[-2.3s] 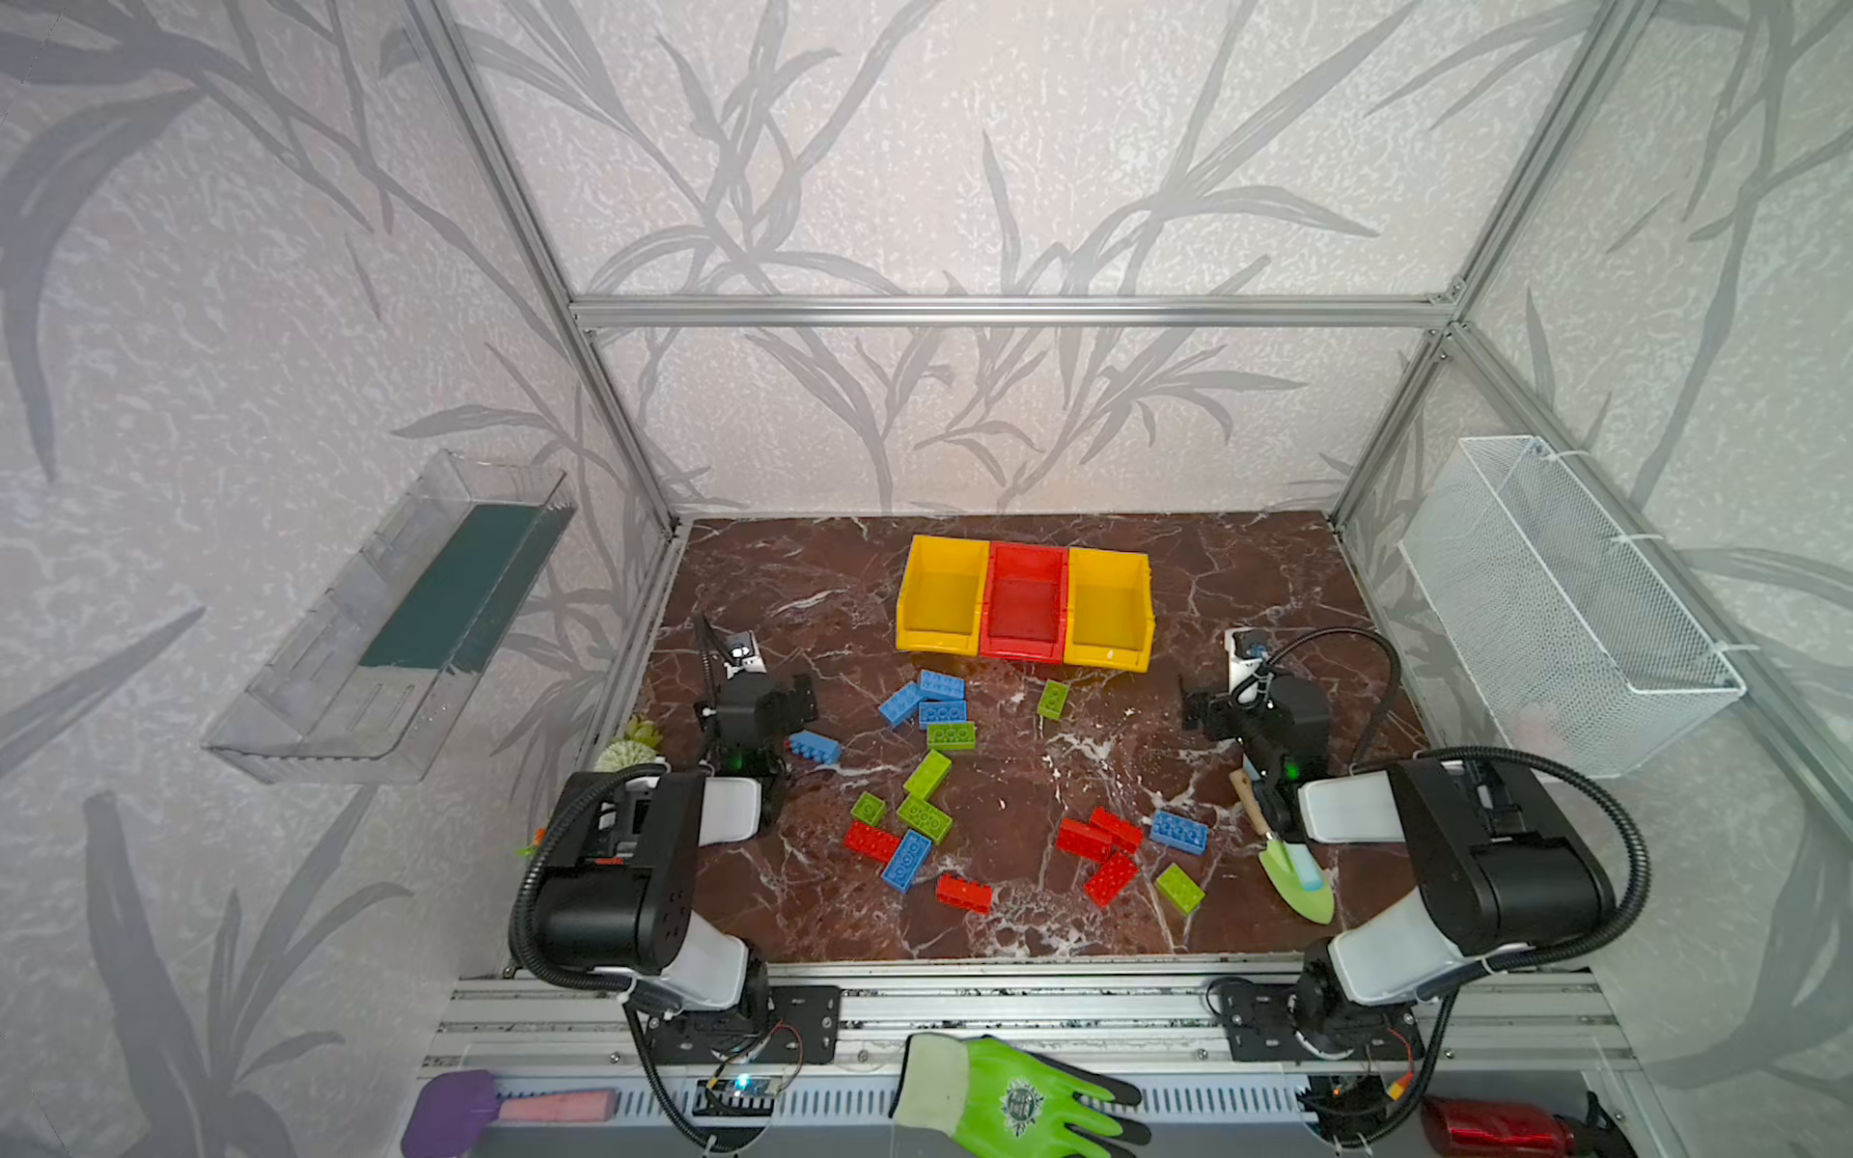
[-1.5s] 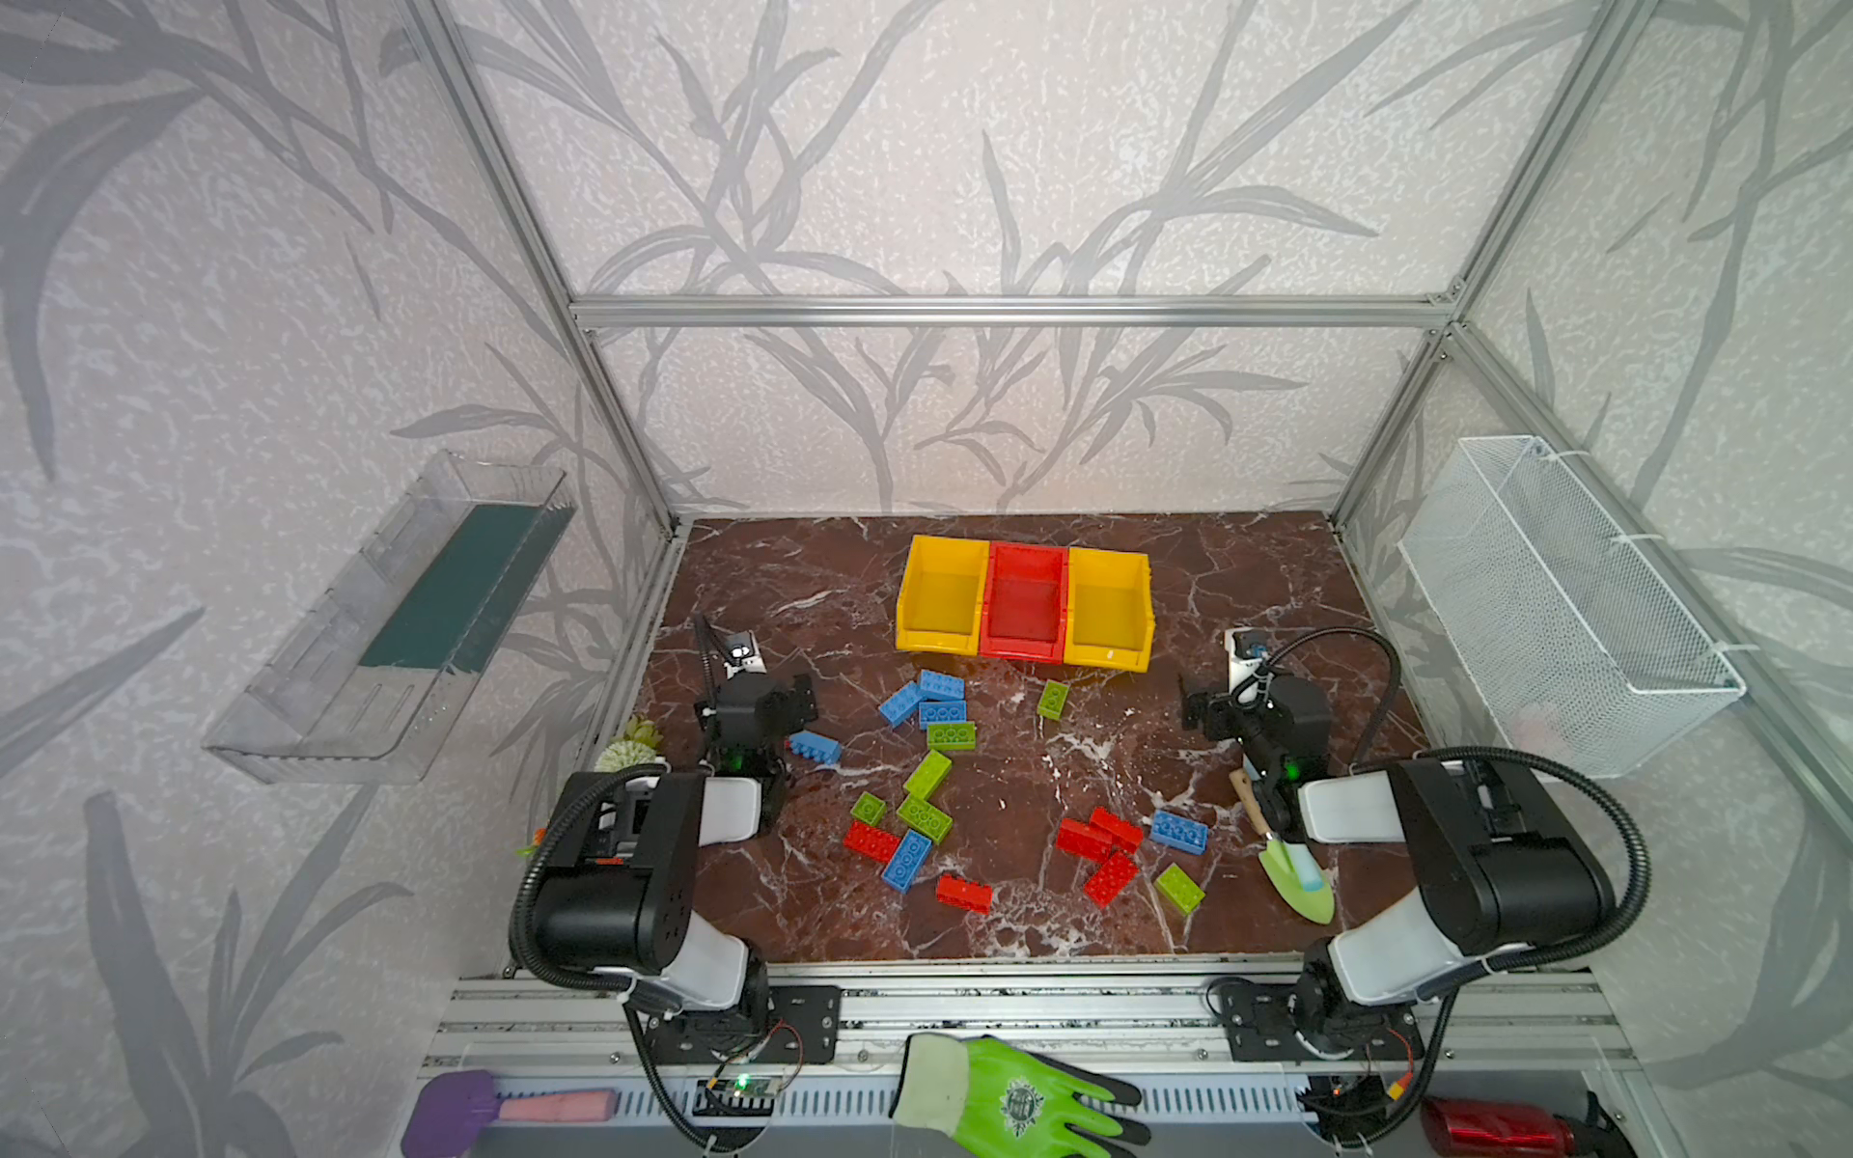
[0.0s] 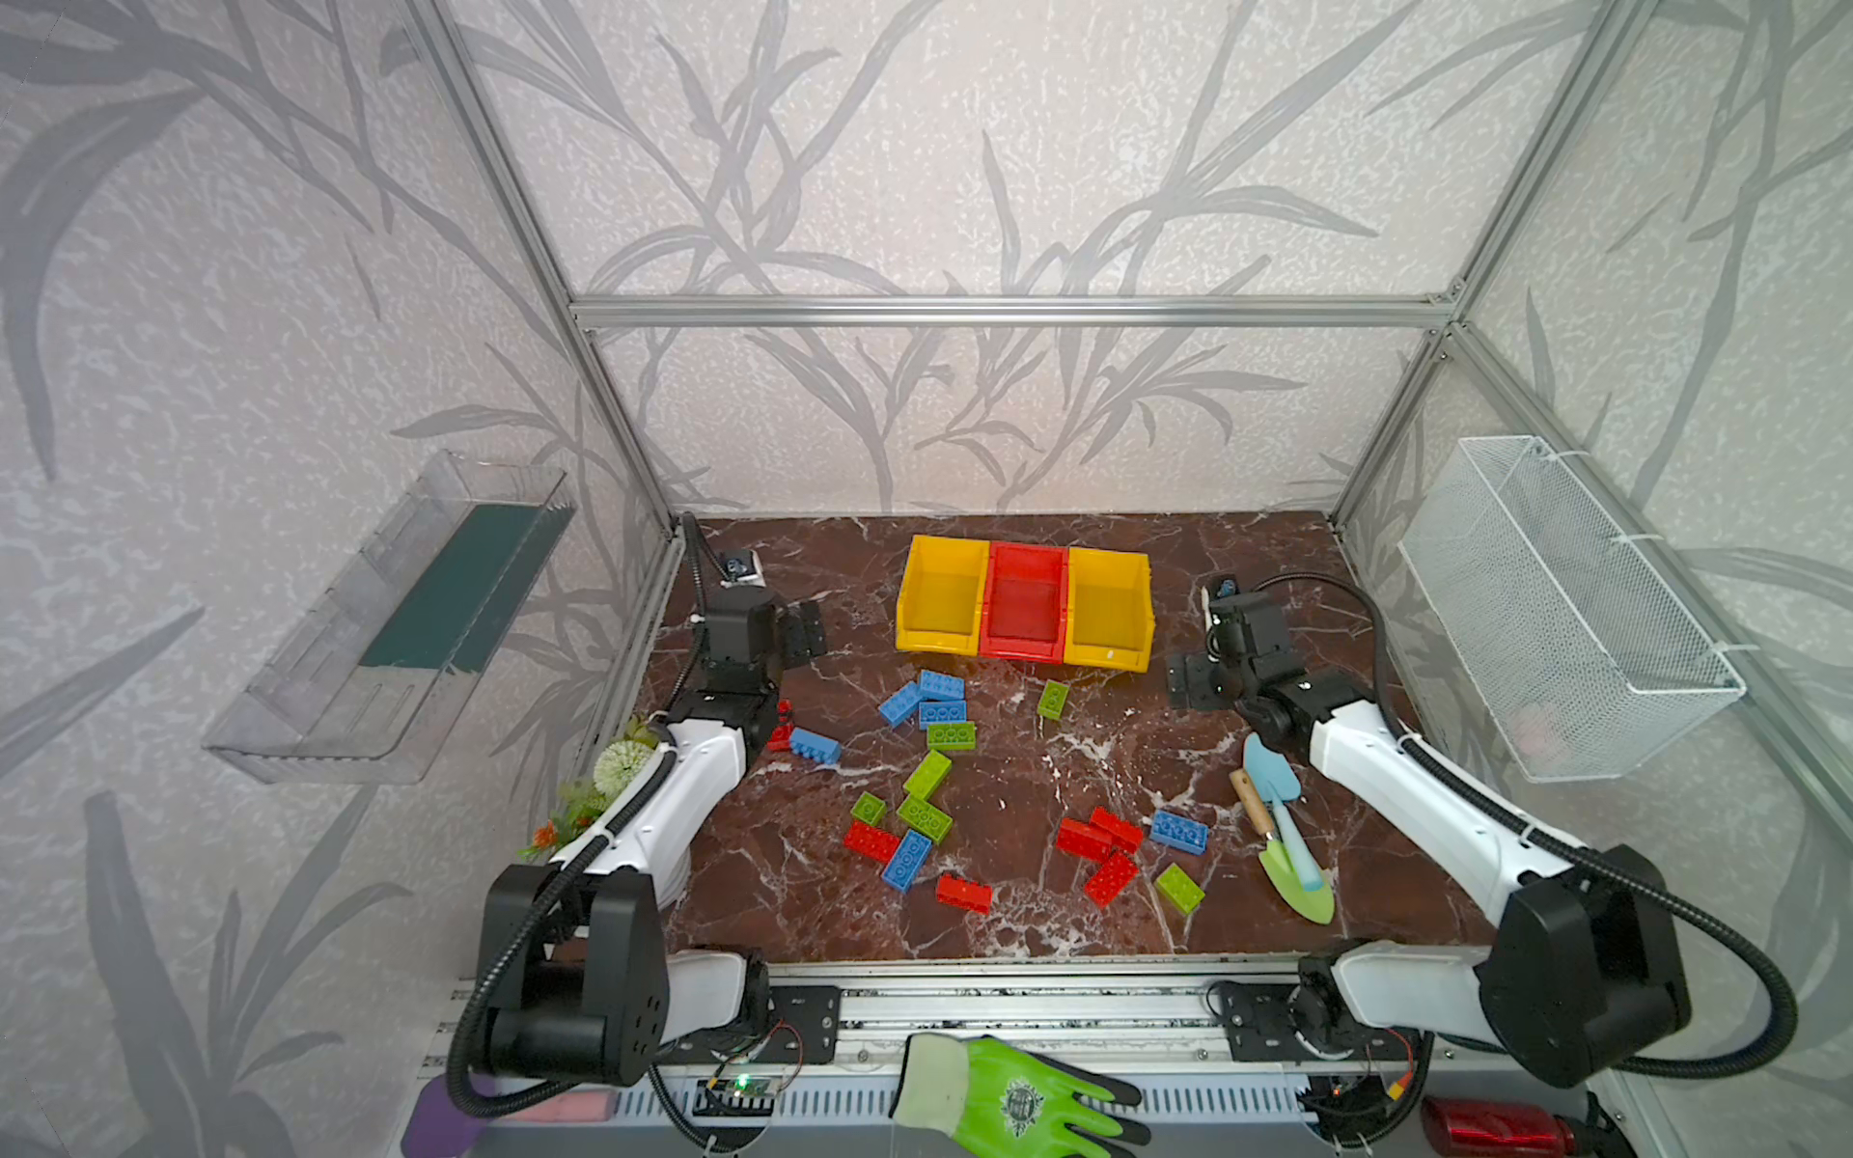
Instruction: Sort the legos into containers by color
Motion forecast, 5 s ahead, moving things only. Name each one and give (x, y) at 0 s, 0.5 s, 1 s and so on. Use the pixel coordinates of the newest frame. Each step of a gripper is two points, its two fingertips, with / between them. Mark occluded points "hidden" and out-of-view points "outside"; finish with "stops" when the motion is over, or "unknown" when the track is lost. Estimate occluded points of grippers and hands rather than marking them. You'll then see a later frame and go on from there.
small green lego brick: (1054, 698) (1054, 698) (1054, 698) hidden hidden hidden hidden hidden hidden hidden (1083, 608)
robot's left gripper: (737, 619)/(809, 606) (815, 643)/(888, 644) (816, 650)/(891, 653) (817, 659)/(892, 663) (825, 661)/(898, 670) (827, 660)/(899, 671) (856, 621)/(927, 632) (923, 573)/(991, 588) (927, 576)/(994, 594) (925, 577)/(993, 593) (993, 655)/(1060, 681)
robot's right gripper: (1176, 666)/(1249, 659) (1121, 687)/(1193, 681) (1048, 682)/(1116, 678) (1034, 700)/(1092, 704) (1035, 694)/(1084, 702) (1038, 701)/(1064, 706) (1055, 684)/(1076, 686) (1106, 601)/(1126, 604) (1077, 597)/(1112, 598) (1086, 596)/(1129, 596) (1143, 721)/(1216, 727)

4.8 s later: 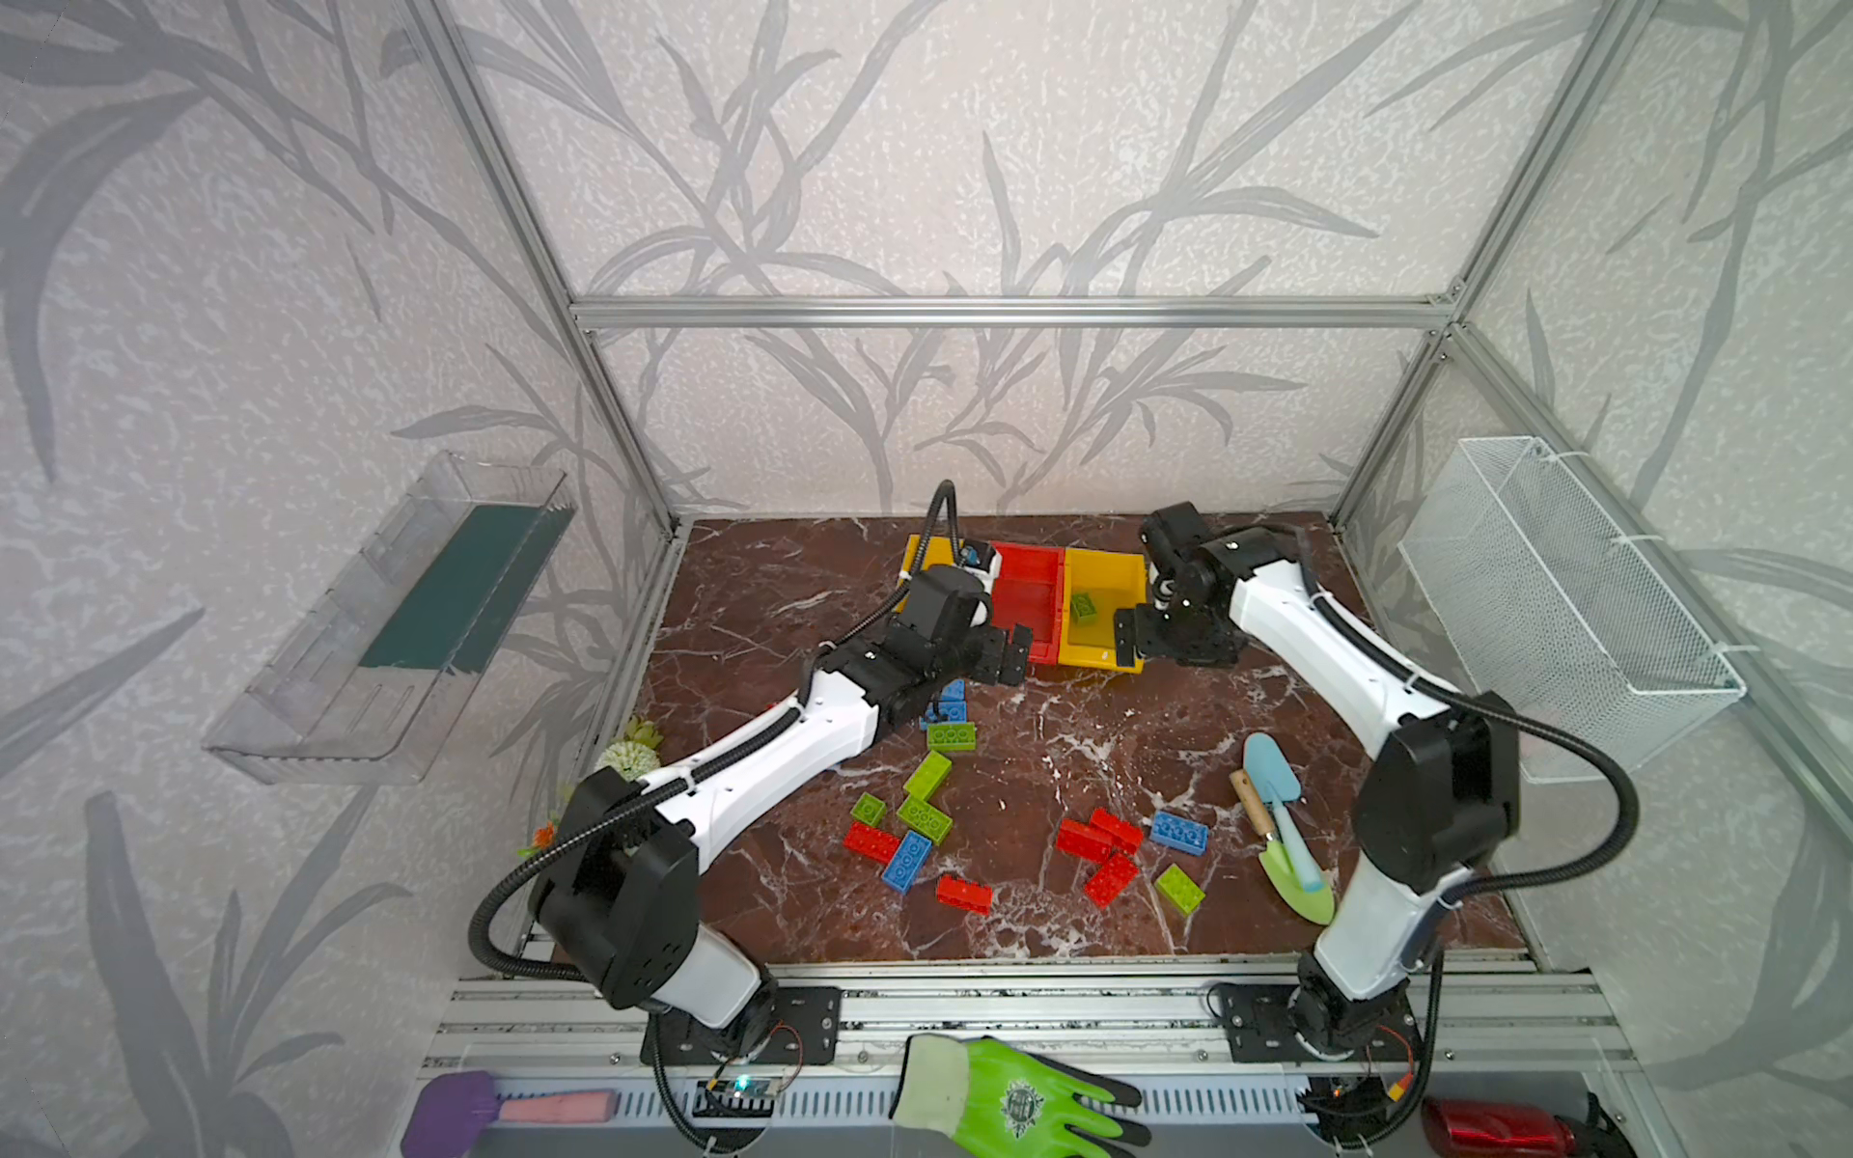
blue lego brick: (1178, 831) (1178, 831) (1178, 831) (1178, 831) (1164, 796) (1149, 761) (1091, 679) (1031, 617) hidden (1016, 609) (1025, 588)
robot's left gripper: (963, 615)/(1030, 636) (989, 693)/(1058, 722) (964, 703)/(1038, 728) (932, 709)/(1008, 732) (926, 710)/(1002, 733) (927, 701)/(1003, 724) (868, 650)/(943, 653) (847, 620)/(920, 617) (847, 598)/(918, 596) stops
robot's right gripper: (1122, 656)/(1191, 659) (1156, 791)/(1232, 807) (1144, 804)/(1217, 828) (1134, 815)/(1204, 835) (1146, 822)/(1200, 836) (1140, 802)/(1188, 813) (1064, 672)/(1107, 680) (1004, 610)/(1043, 616) (984, 596)/(1021, 597) (993, 581)/(1041, 582) (1024, 563)/(1075, 562)

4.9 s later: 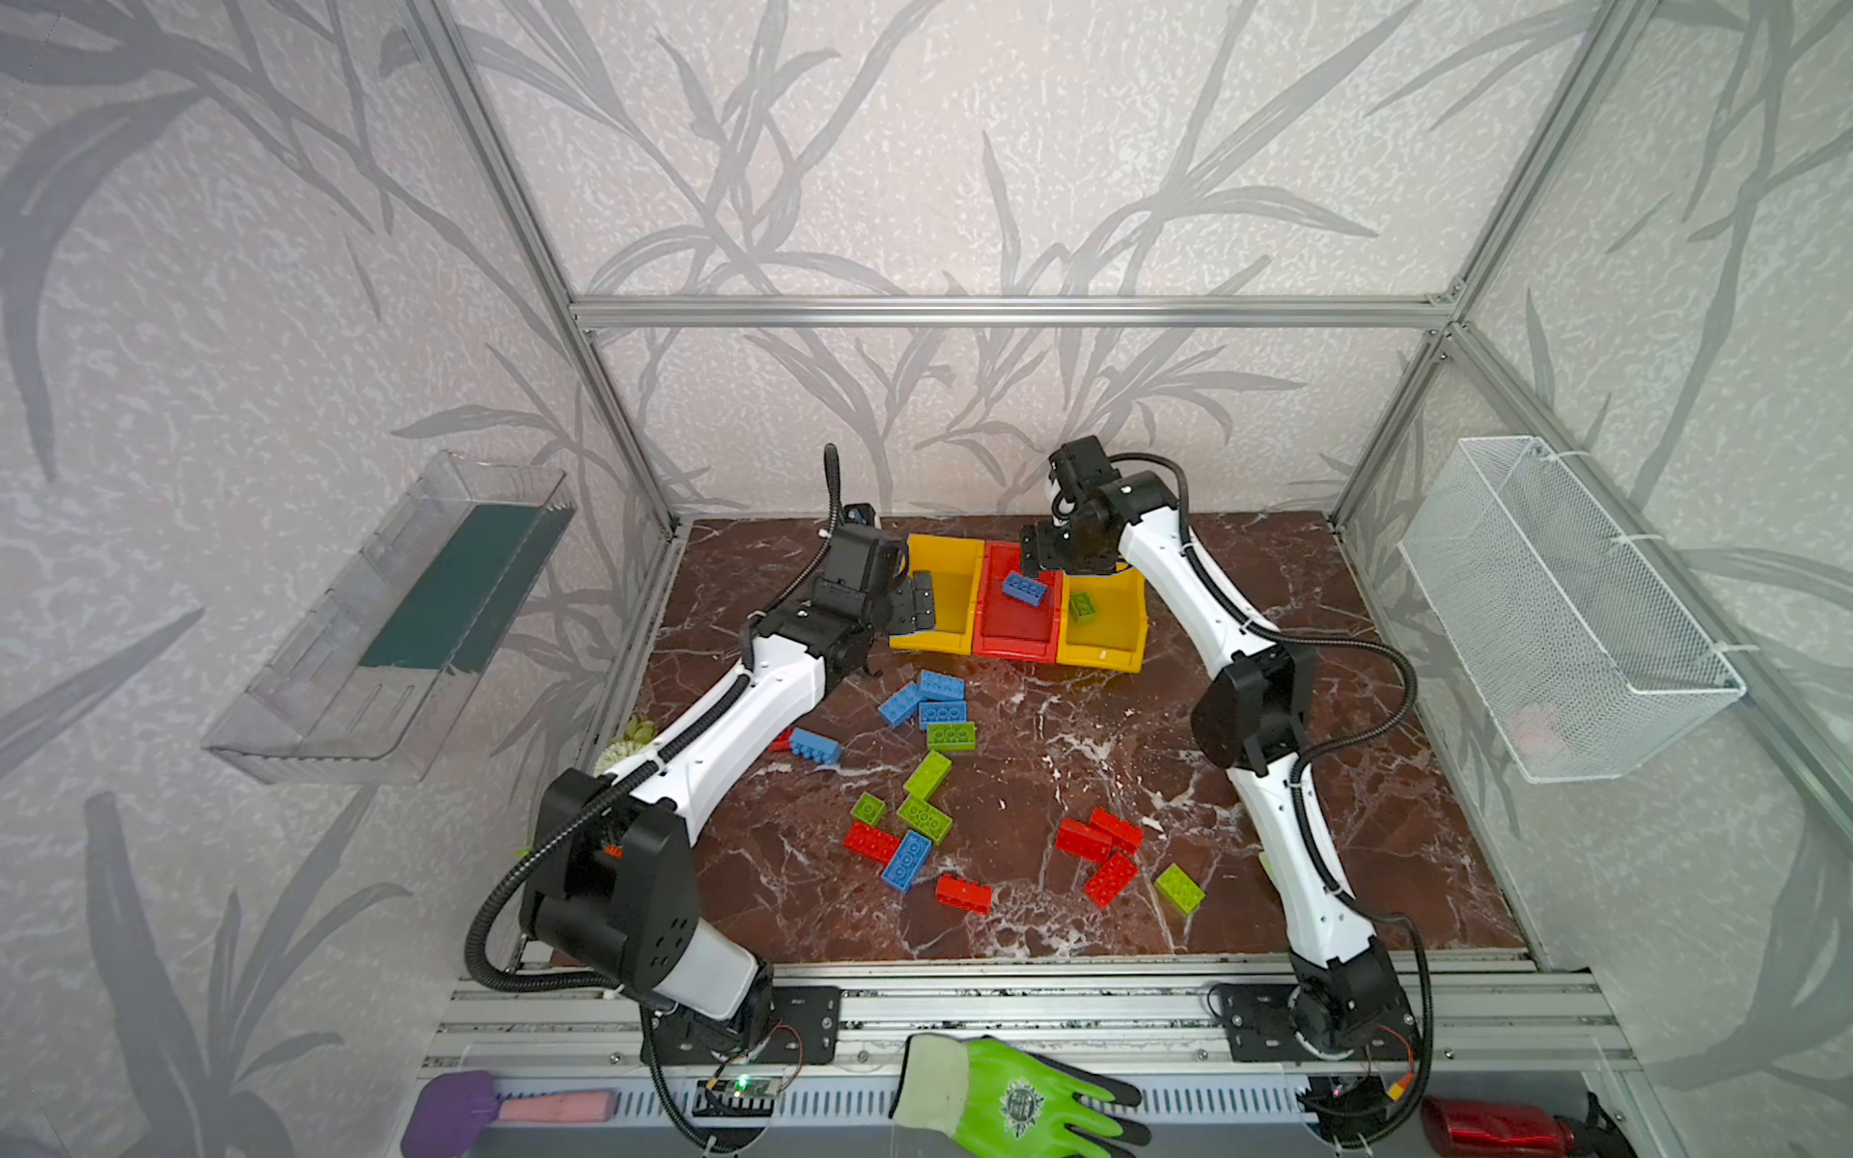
green lego brick: (1178, 889) (1178, 889) (1178, 889) (1178, 889) (1178, 889) (1178, 889) hidden hidden hidden (1109, 612) (1109, 625)
robot's left gripper: (850, 594)/(920, 588) (922, 635)/(992, 642) (958, 695)/(1030, 711) (964, 732)/(1040, 754) (926, 740)/(1004, 758) (920, 738)/(1000, 756) (911, 737)/(990, 754) (898, 734)/(977, 749) (882, 659)/(958, 666) (880, 631)/(952, 636) (868, 620)/(940, 623)
robot's right gripper: (1018, 564)/(1068, 563) (1088, 652)/(1144, 650) (1161, 772)/(1222, 775) (1176, 868)/(1238, 874) (1157, 886)/(1214, 887) (1145, 888)/(1190, 885) (1158, 895)/(1182, 894) (1155, 843)/(1179, 842) (1104, 657)/(1125, 660) (1088, 604)/(1107, 604) (1077, 598)/(1117, 597)

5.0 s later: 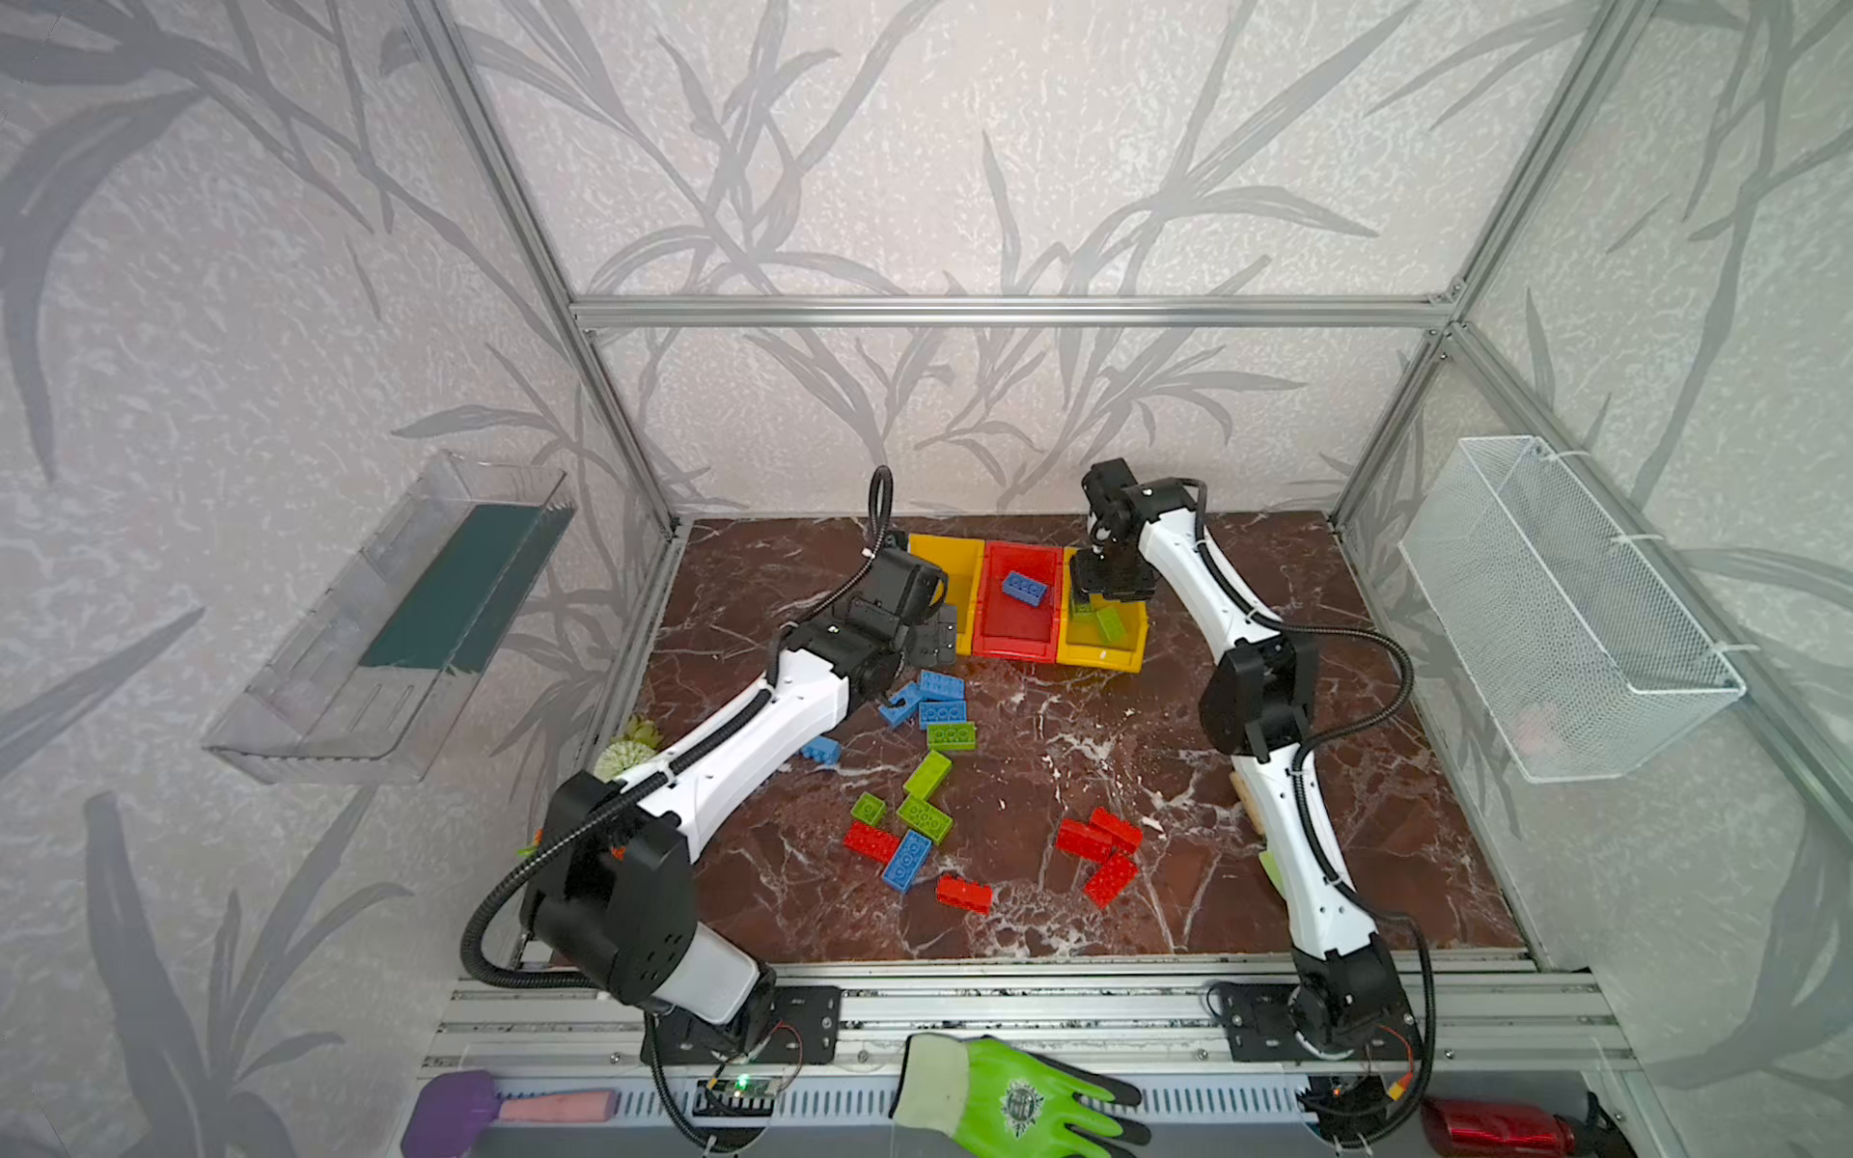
robot's left gripper: (868, 620)/(940, 623) (847, 647)/(921, 643) (800, 715)/(876, 699) (778, 754)/(853, 735) (774, 764)/(849, 745) (770, 774)/(847, 755) (771, 771)/(848, 754) (776, 763)/(853, 748) (816, 725)/(891, 716) (876, 665)/(948, 663) (903, 623)/(973, 630)
robot's right gripper: (1077, 598)/(1117, 597) (1067, 609)/(1118, 605) (1017, 692)/(1083, 679) (982, 742)/(1049, 729) (941, 757)/(1006, 744) (917, 748)/(984, 736) (916, 739)/(978, 730) (933, 743)/(975, 737) (996, 689)/(1040, 687) (1070, 608)/(1112, 613) (1065, 582)/(1105, 586)

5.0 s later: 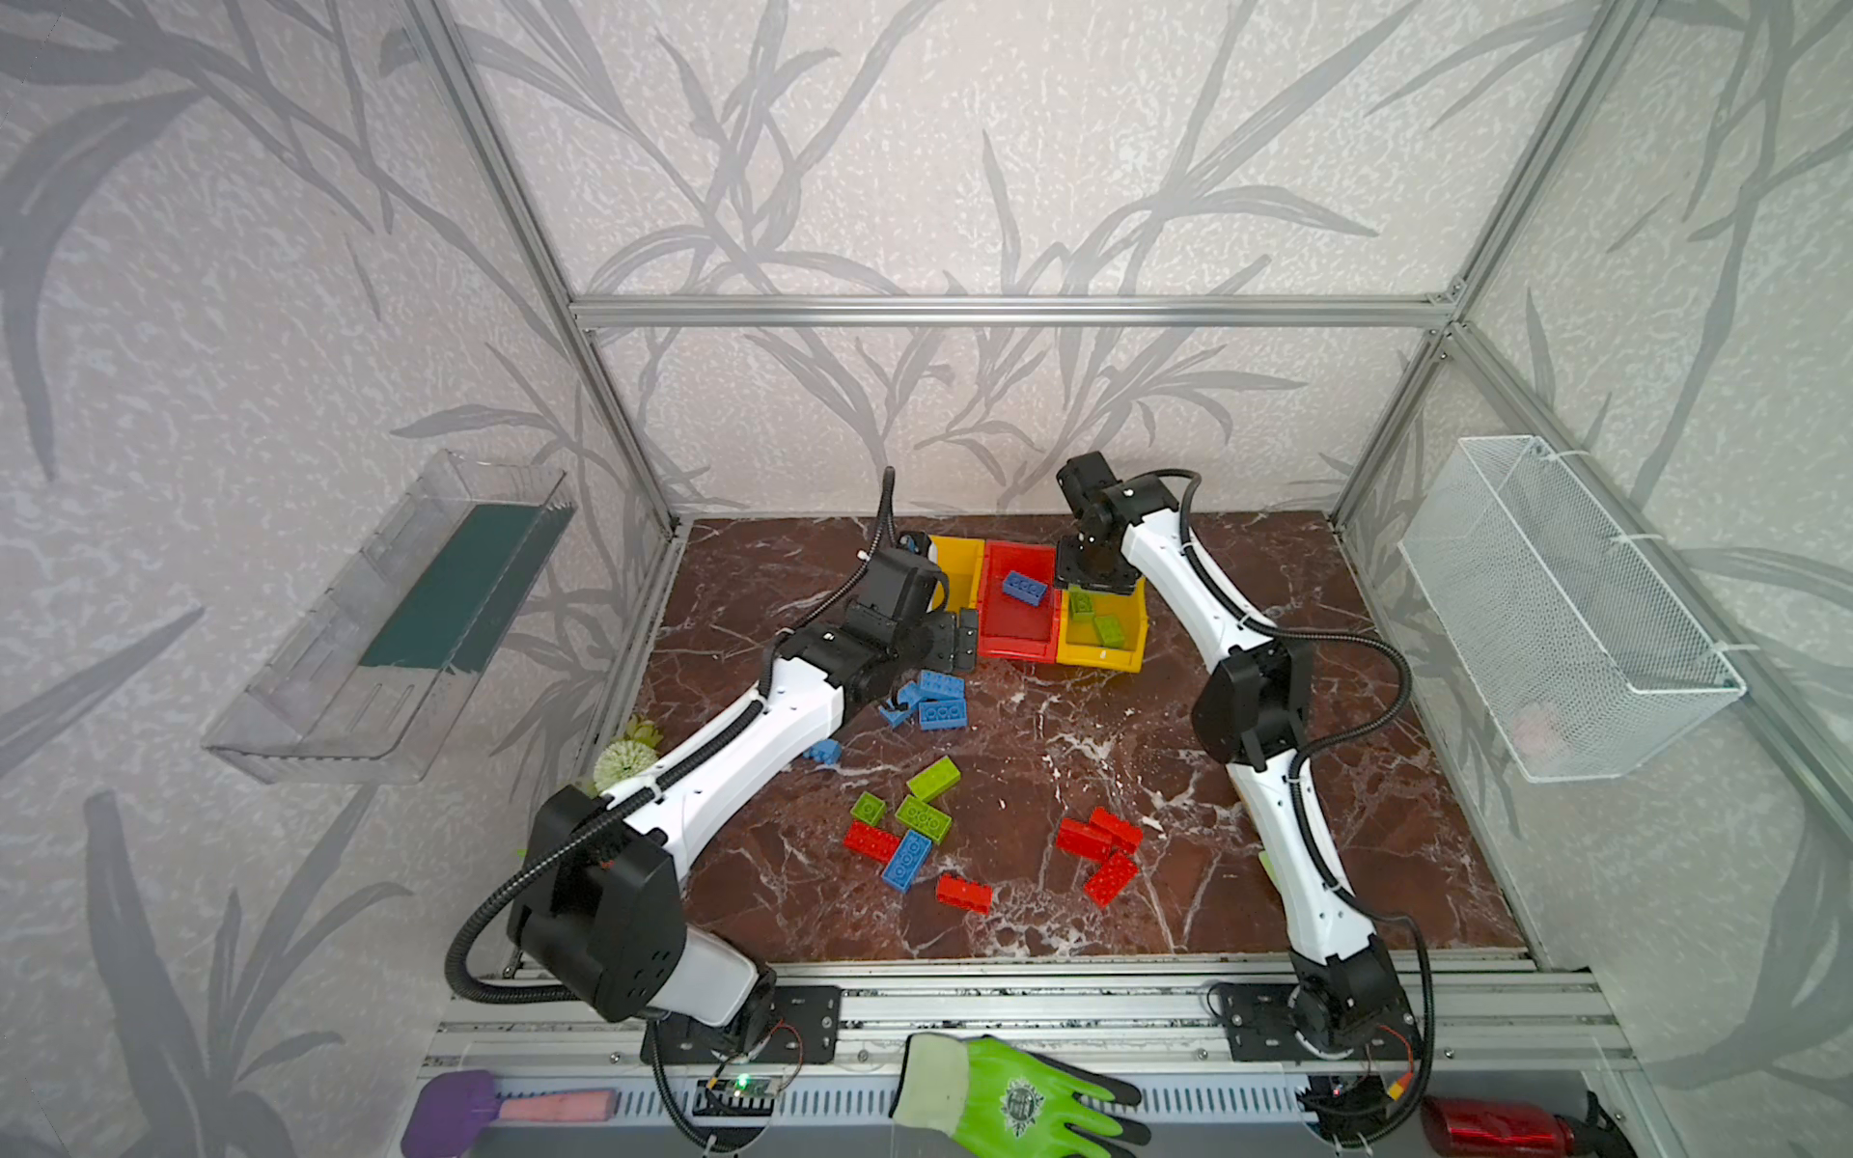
green lego brick: (932, 779) (932, 779) (932, 779) (932, 779) (932, 779) hidden hidden hidden hidden (1103, 605) (1109, 608)
robot's left gripper: (904, 622)/(974, 629) (908, 615)/(977, 622) (896, 641)/(962, 641) (903, 719)/(970, 726) (905, 759)/(974, 772) (915, 777)/(960, 791) (933, 771)/(951, 776) (995, 656)/(1014, 662) (1083, 587)/(1100, 592) (1115, 588)/(1132, 589) (1102, 577)/(1148, 578)
robot's right gripper: (1066, 581)/(1105, 585) (1082, 581)/(1125, 586) (1068, 571)/(1125, 577) (1069, 626)/(1136, 627) (1121, 726)/(1193, 733) (1124, 728)/(1196, 736) (1128, 722)/(1200, 730) (1147, 710)/(1219, 723) (1180, 701)/(1253, 720) (1205, 704)/(1280, 725) (1208, 699)/(1283, 720)

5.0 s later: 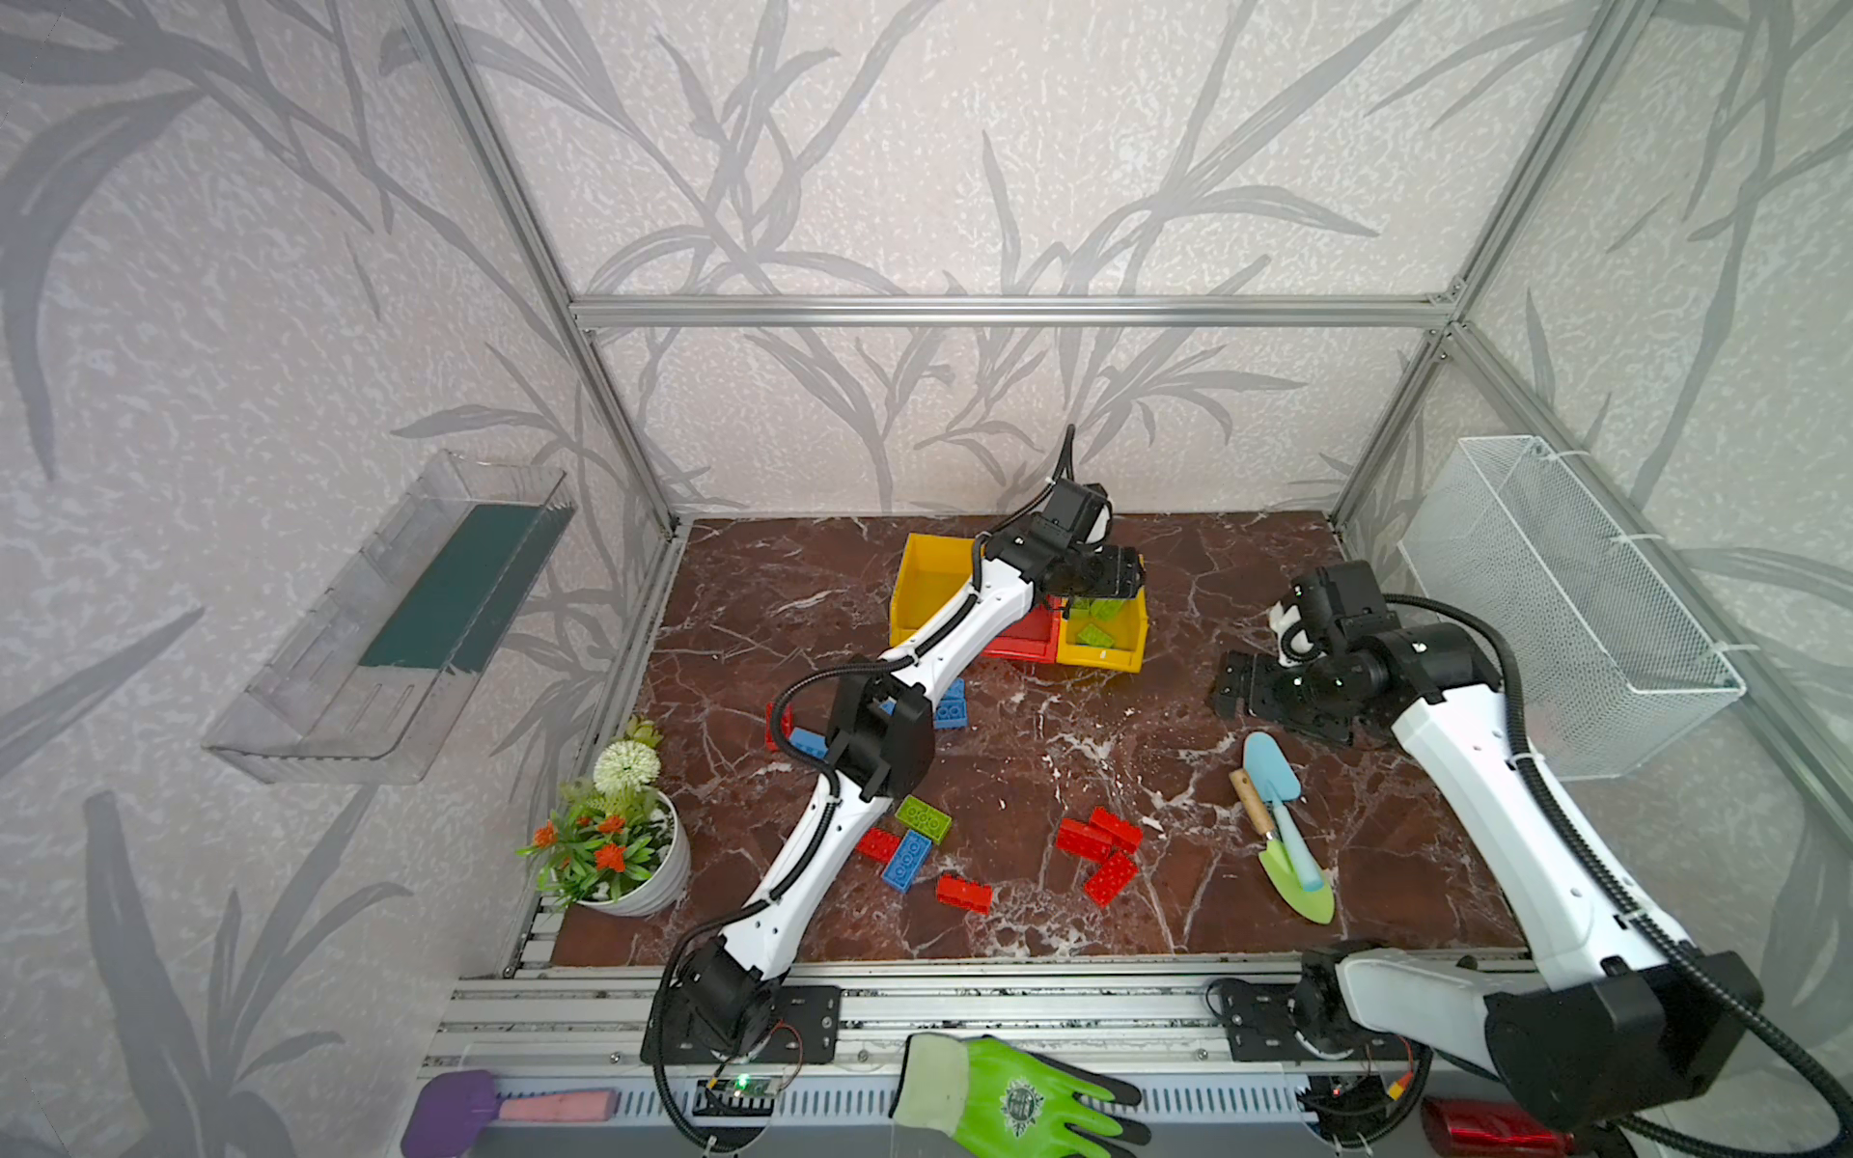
small green lego brick: hidden (869, 808) (869, 808) (869, 808) hidden hidden hidden hidden hidden (1031, 596) (1077, 588)
robot's left gripper: (1102, 577)/(1148, 578) (1026, 607)/(1077, 612) (879, 712)/(936, 706) (817, 775)/(872, 752) (827, 806)/(877, 781) (840, 821)/(884, 794) (857, 814)/(886, 794) (872, 800)/(890, 787) (917, 688)/(936, 679) (1025, 589)/(1043, 583) (1090, 575)/(1105, 568)
robot's right gripper: (1208, 699)/(1283, 720) (1167, 699)/(1237, 715) (1088, 750)/(1157, 749) (1051, 767)/(1121, 761) (1049, 769)/(1120, 762) (1065, 780)/(1136, 773) (1079, 783)/(1151, 776) (1085, 780)/(1158, 774) (1108, 762)/(1181, 762) (1166, 743)/(1242, 756) (1213, 756)/(1294, 773)

